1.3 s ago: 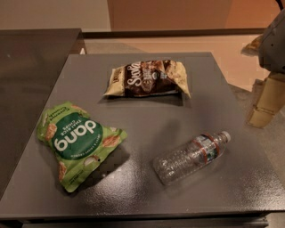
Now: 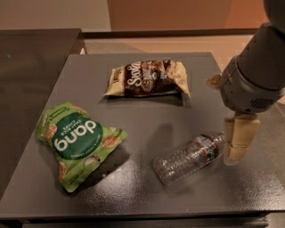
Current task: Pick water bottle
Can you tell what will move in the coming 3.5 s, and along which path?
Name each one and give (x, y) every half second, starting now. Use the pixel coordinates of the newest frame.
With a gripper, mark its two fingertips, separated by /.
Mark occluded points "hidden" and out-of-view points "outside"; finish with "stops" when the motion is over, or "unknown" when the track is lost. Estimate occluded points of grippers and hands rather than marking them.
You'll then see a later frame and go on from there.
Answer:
clear plastic water bottle: (191, 158) (191, 158) (191, 158) (189, 157) (185, 155) (185, 138) (190, 117) (198, 94)
robot gripper: (207, 82)/(230, 163) (200, 101)/(221, 165) (194, 120)/(211, 168) (190, 135)/(204, 169) (189, 135)/(202, 165) (190, 118)/(202, 148) (195, 98)/(207, 128) (203, 77)/(215, 107)

